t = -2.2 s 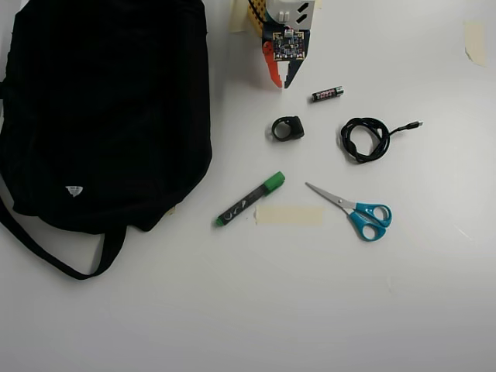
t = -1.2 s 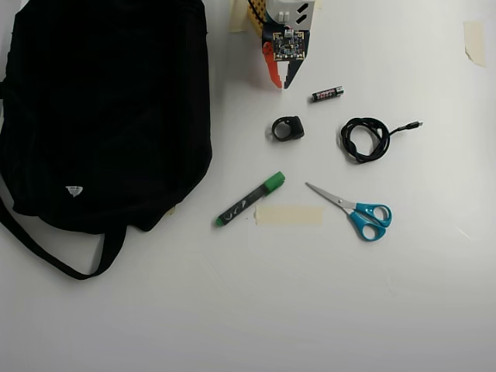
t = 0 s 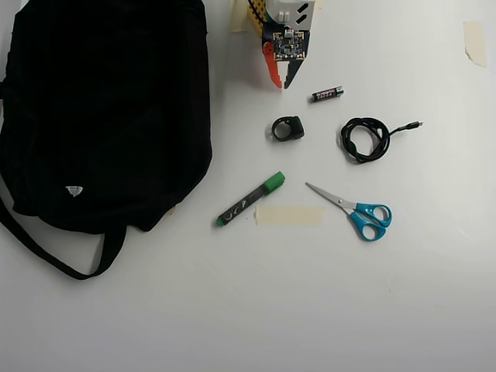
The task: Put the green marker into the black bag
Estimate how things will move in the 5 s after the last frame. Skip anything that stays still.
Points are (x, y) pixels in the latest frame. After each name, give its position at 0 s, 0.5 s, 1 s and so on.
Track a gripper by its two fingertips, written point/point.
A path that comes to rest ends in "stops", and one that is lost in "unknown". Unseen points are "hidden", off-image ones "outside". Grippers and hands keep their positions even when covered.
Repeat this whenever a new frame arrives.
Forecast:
gripper: (284, 88)/(284, 88) (284, 88)/(284, 88) (284, 88)/(284, 88) (284, 88)/(284, 88) (284, 88)/(284, 88) (284, 88)/(284, 88) (286, 91)/(286, 91) (309, 109)/(309, 109) (305, 138)/(305, 138) (285, 155)/(285, 155) (285, 155)/(285, 155)

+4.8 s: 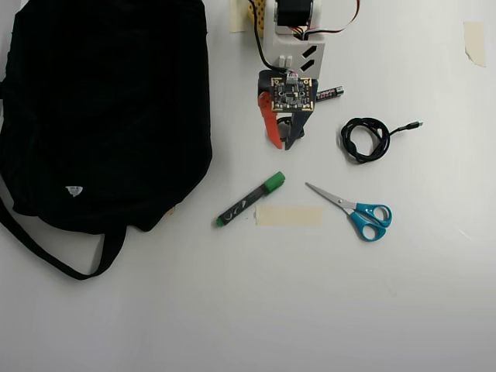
gripper: (284, 156)/(284, 156) (288, 178)/(288, 178) (283, 233)/(283, 233) (284, 247)/(284, 247) (284, 248)/(284, 248) (284, 247)/(284, 247) (282, 219)/(282, 219) (282, 185)/(282, 185) (296, 169)/(296, 169) (298, 159)/(298, 159) (298, 158)/(298, 158)

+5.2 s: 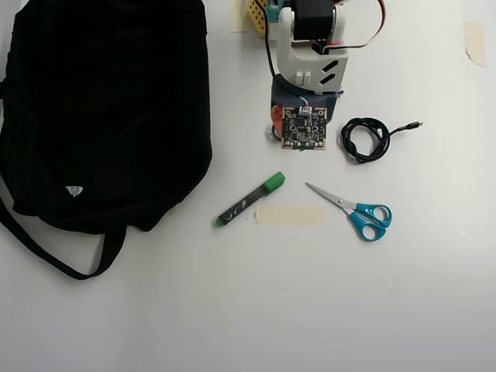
gripper: (298, 158)/(298, 158) (298, 158)/(298, 158) (292, 159)/(292, 159) (280, 177)/(280, 177) (276, 181)/(276, 181) (269, 194)/(269, 194) (265, 198)/(265, 198) (261, 198)/(254, 200) (263, 197)/(254, 200) (269, 198)/(256, 203) (270, 201)/(257, 206)

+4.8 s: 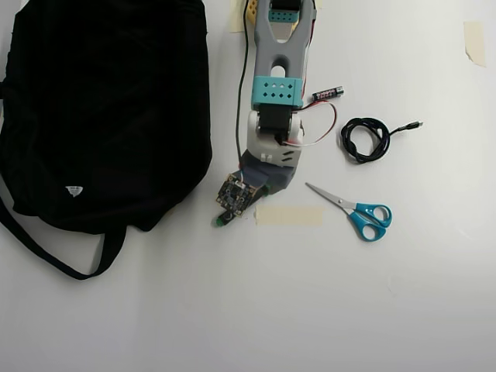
gripper: (270, 198)/(257, 204) (270, 208)/(257, 213) (270, 207)/(254, 213) (268, 206)/(252, 213) (268, 205)/(252, 211) (267, 205)/(252, 211) (269, 203)/(253, 210) (271, 202)/(255, 208) (271, 198)/(256, 205) (271, 198)/(256, 205) (271, 197)/(265, 199)

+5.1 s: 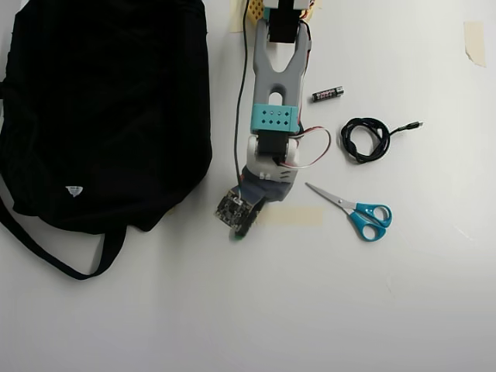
green marker: (258, 202) (259, 203) (260, 204) (259, 203) (258, 202) (258, 201) (258, 200) (258, 200) hidden hidden (261, 188)
gripper: (271, 196)/(270, 196) (271, 196)/(271, 196) (273, 197)/(261, 202) (273, 197)/(261, 202) (270, 193)/(265, 195) (271, 193)/(266, 195) (271, 192)/(267, 194) (271, 192)/(267, 194) (270, 189)/(266, 191) (269, 192)/(265, 194) (271, 187)/(266, 190)

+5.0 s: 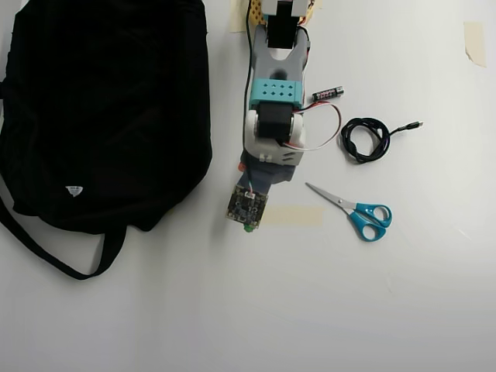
green marker: (261, 188) (271, 196) (271, 195) (273, 172) (275, 147) (272, 124) (274, 112) (272, 112) (238, 100) (182, 80) (148, 67)
gripper: (271, 187)/(266, 190) (275, 194)/(271, 197) (275, 193)/(271, 195) (276, 172)/(272, 175) (278, 147)/(274, 150) (276, 123)/(272, 126) (278, 116)/(273, 119) (277, 116)/(273, 119) (254, 114)/(249, 116) (193, 95)/(188, 95) (138, 67)/(132, 65)

